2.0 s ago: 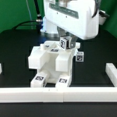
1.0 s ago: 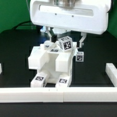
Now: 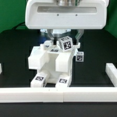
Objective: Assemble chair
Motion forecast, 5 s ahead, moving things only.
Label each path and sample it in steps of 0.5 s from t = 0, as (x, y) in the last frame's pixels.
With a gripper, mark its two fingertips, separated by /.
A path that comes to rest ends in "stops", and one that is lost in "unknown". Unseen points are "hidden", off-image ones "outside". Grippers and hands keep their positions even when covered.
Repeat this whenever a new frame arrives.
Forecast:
white toy chair: (54, 64) (52, 63) (52, 63) (52, 63) (52, 63) (53, 63) (53, 63) (53, 63) (53, 63) (52, 63) (51, 63)
gripper: (54, 44)/(73, 44) (59, 44)/(69, 44) (58, 43)/(69, 45) (59, 43)/(67, 45) (60, 43)/(66, 46) (62, 43)/(66, 46) (59, 42)/(74, 48) (55, 43)/(76, 47) (52, 44)/(76, 46) (54, 45)/(72, 45) (58, 45)/(68, 46)

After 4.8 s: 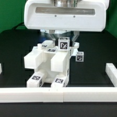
white toy chair: (51, 63) (51, 63) (51, 63) (51, 63) (53, 63) stops
gripper: (58, 45)/(68, 45) (58, 45)/(67, 46) (58, 45)/(66, 48) (60, 45)/(64, 48) (63, 45)/(64, 49) (64, 43)/(67, 51) (61, 43)/(72, 51) (59, 44)/(76, 50) (56, 45)/(78, 48) (54, 46)/(76, 47) (60, 46)/(70, 47)

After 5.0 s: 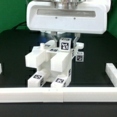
white cube nut with tags: (65, 45) (65, 45) (66, 45) (67, 45) (68, 45) stops
white toy chair: (53, 63) (53, 63) (54, 63) (55, 63) stops
gripper: (60, 46)/(70, 47) (61, 46)/(70, 48) (62, 46)/(69, 48) (64, 46)/(69, 49) (66, 46)/(68, 49) (64, 44)/(71, 51) (60, 45)/(75, 51) (58, 46)/(80, 50) (57, 47)/(80, 49) (62, 48)/(73, 48) (63, 48)/(72, 49)

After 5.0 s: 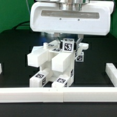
gripper: (63, 48)/(72, 49) (63, 48)/(72, 49) (65, 48)/(71, 50) (66, 48)/(70, 50) (69, 48)/(68, 51) (70, 47)/(69, 52) (68, 46)/(74, 53) (62, 45)/(78, 51) (60, 46)/(81, 50) (63, 47)/(77, 49) (65, 48)/(74, 49)

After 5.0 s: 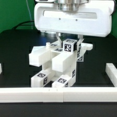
white cube nut with tags: (70, 46) (70, 46) (71, 46) (72, 46) (73, 47) stops
white toy chair: (58, 62) (58, 62) (59, 62) (60, 62) (61, 62) (62, 62) (62, 62) (62, 62) (62, 62) (62, 62) (63, 62)
gripper: (65, 48)/(74, 49) (67, 47)/(73, 50) (69, 47)/(73, 50) (72, 47)/(72, 50) (75, 48)/(71, 50) (76, 46)/(71, 52) (71, 45)/(76, 52) (64, 45)/(81, 50) (63, 45)/(81, 49) (67, 46)/(76, 48) (69, 46)/(75, 49)

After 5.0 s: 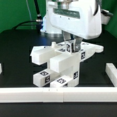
white toy chair: (63, 62) (64, 62) (65, 62) (66, 62) (66, 62) (66, 62) (66, 62) (66, 62) (67, 62) (71, 63) (73, 63)
gripper: (69, 46)/(75, 49) (73, 46)/(74, 49) (75, 46)/(72, 50) (77, 47)/(72, 50) (75, 44)/(74, 52) (71, 45)/(78, 51) (66, 44)/(84, 49) (66, 45)/(83, 48) (68, 46)/(77, 48) (70, 46)/(76, 49) (73, 46)/(75, 49)

